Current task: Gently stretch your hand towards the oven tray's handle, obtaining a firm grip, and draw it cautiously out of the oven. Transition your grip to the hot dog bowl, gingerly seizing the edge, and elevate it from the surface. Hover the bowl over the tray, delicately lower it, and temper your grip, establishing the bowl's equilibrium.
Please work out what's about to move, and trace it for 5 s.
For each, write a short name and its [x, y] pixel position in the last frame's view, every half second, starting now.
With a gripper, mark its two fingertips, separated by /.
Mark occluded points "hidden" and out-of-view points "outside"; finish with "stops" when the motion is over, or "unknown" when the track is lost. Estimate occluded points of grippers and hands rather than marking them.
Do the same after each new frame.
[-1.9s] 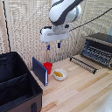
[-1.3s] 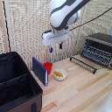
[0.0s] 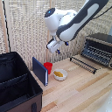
gripper: [67, 45]/[60, 52] [69, 44]/[63, 52] [73, 43]/[69, 52] [79, 43]/[75, 51] [85, 43]/[81, 51] [89, 44]/[85, 52] [91, 45]/[87, 52] [93, 46]/[89, 54] [94, 47]/[90, 54] [98, 48]/[94, 55] [98, 50]/[95, 55]

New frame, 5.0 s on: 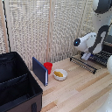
gray ridged oven tray: [103, 49] [103, 49] [103, 49] [99, 51] [97, 52] stops
gripper: [98, 50]/[95, 55] [97, 51]/[96, 52] [94, 52]/[94, 52] [89, 55]/[88, 55] [87, 56]/[86, 57] [86, 55]/[83, 59] [85, 49]/[80, 57] [85, 45]/[79, 52] [85, 42]/[78, 48] [85, 42]/[77, 47] [83, 44]/[73, 48]

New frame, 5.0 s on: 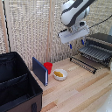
white bowl: [60, 75] [60, 75] [60, 75] [60, 75] [60, 75] [60, 75] [60, 75] [61, 74] [62, 74] [59, 72] [59, 68]
yellow-brown hot dog: [58, 74] [58, 74] [58, 74] [58, 74] [58, 74] [58, 74] [59, 74] [59, 73] [60, 73] [58, 71] [58, 67]
gripper: [83, 44]/[73, 48] [77, 49]/[67, 51] [74, 55]/[64, 57] [73, 62]/[63, 64] [74, 67]/[64, 69] [76, 70]/[67, 72] [74, 71]/[65, 73] [73, 73]/[64, 74] [71, 73]/[66, 74] [67, 71]/[66, 72] [66, 67]/[66, 67]

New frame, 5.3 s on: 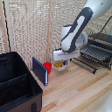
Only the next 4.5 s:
white bowl: [59, 66] [60, 60] [59, 51] [63, 42] [67, 33] [71, 26] [78, 31] [86, 36] [90, 43] [91, 47]
yellow-brown hot dog: [58, 65] [59, 59] [58, 51] [62, 41] [65, 32] [70, 25] [77, 30] [85, 35] [88, 42] [90, 46]
gripper: [67, 64]/[67, 64] [67, 58]/[67, 58] [67, 51]/[66, 51] [66, 42]/[66, 42] [70, 31]/[70, 31] [79, 25]/[78, 25] [89, 29]/[88, 29] [96, 35]/[95, 35] [97, 43]/[96, 43] [101, 49]/[101, 49]

